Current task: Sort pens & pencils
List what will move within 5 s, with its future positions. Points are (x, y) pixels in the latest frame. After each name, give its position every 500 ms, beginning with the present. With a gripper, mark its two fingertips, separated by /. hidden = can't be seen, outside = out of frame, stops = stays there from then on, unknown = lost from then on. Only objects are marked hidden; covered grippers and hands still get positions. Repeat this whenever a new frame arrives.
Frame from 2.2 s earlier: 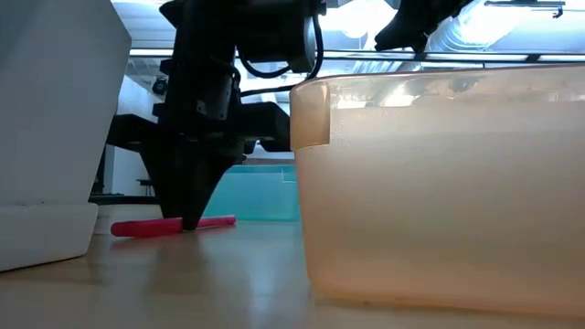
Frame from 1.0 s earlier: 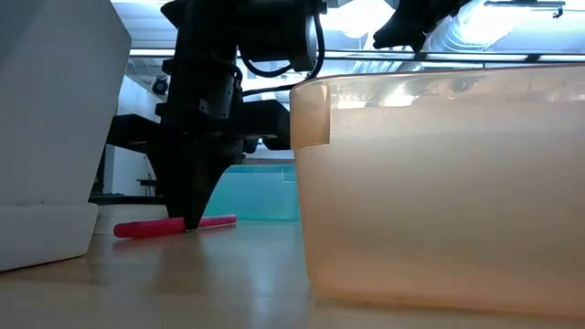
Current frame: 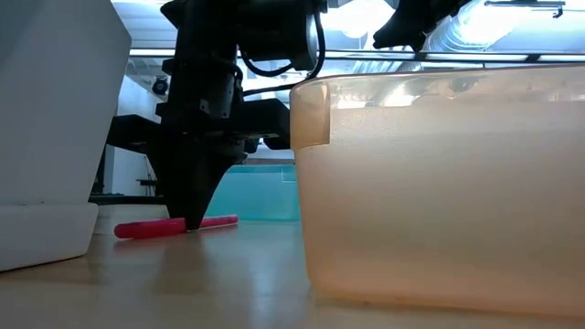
pink marker pen: (175, 227) (192, 205) (225, 159) (288, 109) (356, 71) (370, 58) hidden hidden hidden hidden hidden
robot's left gripper: (185, 223)/(191, 224) (194, 211)/(200, 211) (221, 164)/(227, 164) (288, 114)/(294, 112) (356, 84)/(363, 79) (366, 85)/(373, 80) (377, 100)/(390, 91) (352, 57)/(372, 41) outside outside outside
robot's right gripper: (375, 39)/(375, 45) (375, 39)/(375, 45) (375, 39)/(375, 45) (375, 39)/(375, 45) (375, 39)/(375, 46) (375, 39)/(375, 46) (375, 39)/(375, 46) (374, 39)/(374, 46) outside/(398, 0) outside outside

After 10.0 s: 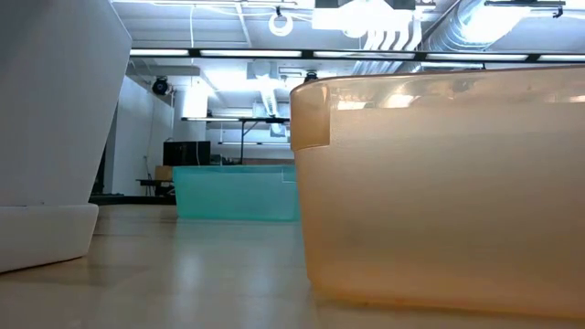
robot's right gripper: outside outside outside outside (471, 52)/(477, 56) (465, 77)/(471, 81) (454, 79)/(458, 84) (444, 75)/(442, 83) (478, 41)/(465, 54) (524, 13)/(502, 29) (518, 19)/(497, 35)

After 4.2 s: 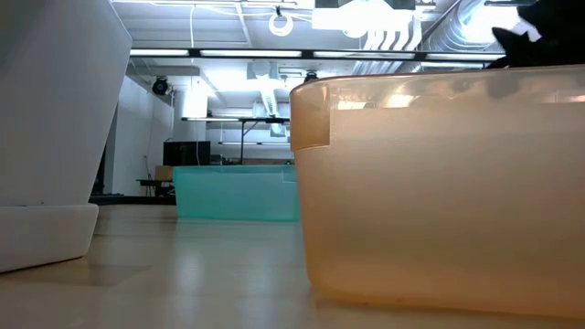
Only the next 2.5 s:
robot's right gripper: (509, 22)/(490, 37) (521, 17)/(500, 32) stops

